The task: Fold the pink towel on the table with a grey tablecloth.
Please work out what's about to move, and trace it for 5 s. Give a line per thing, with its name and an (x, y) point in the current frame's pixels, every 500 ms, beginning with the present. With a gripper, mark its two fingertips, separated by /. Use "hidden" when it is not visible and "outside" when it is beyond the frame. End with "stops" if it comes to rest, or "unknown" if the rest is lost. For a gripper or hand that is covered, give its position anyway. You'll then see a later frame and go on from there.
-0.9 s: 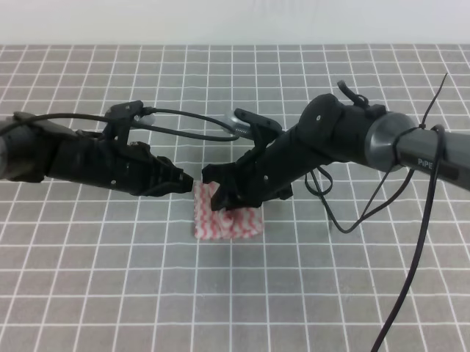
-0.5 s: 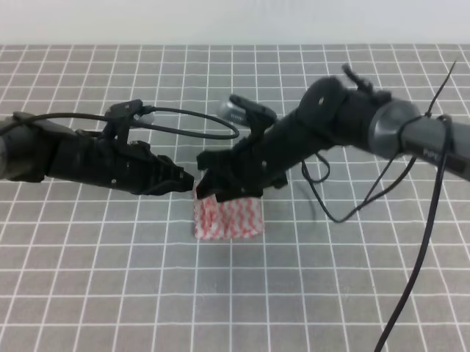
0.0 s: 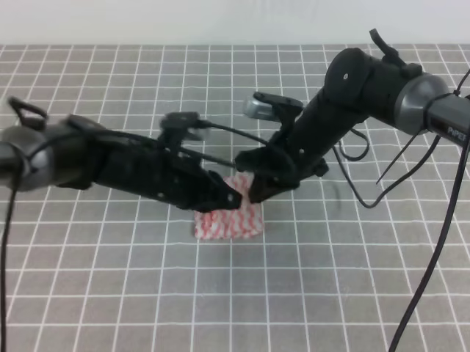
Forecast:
left gripper: (238, 206)/(241, 198) (219, 224)/(222, 215) (211, 212)/(214, 204) (216, 206)/(219, 197) (206, 224)/(210, 215) (204, 202)/(208, 194) (204, 179)/(207, 170) (193, 176)/(197, 163) (140, 139)/(139, 103) (47, 268)/(54, 163) outside
right gripper: (252, 201)/(237, 163) (256, 204)/(239, 166) (256, 214)/(240, 176) (255, 214)/(239, 175) (255, 221)/(239, 180) (256, 217)/(239, 177) (247, 178)/(233, 146) (257, 179)/(242, 146) (281, 136)/(267, 107) (389, 195)/(354, 177) (469, 265)/(467, 257)

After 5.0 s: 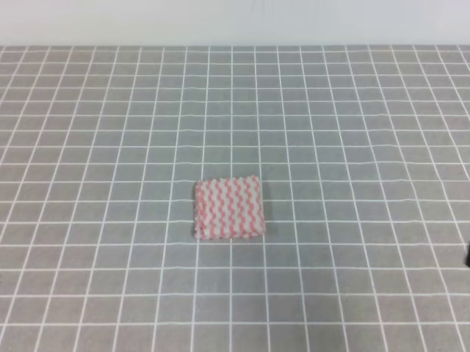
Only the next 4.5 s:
left gripper: outside (16, 308)/(16, 296) (20, 309)/(19, 298) (26, 312)/(23, 301) (27, 313)/(25, 301) (28, 313)/(26, 302) (19, 312)/(17, 302) (10, 320)/(8, 310) (6, 332)/(4, 323) (6, 332)/(4, 323)

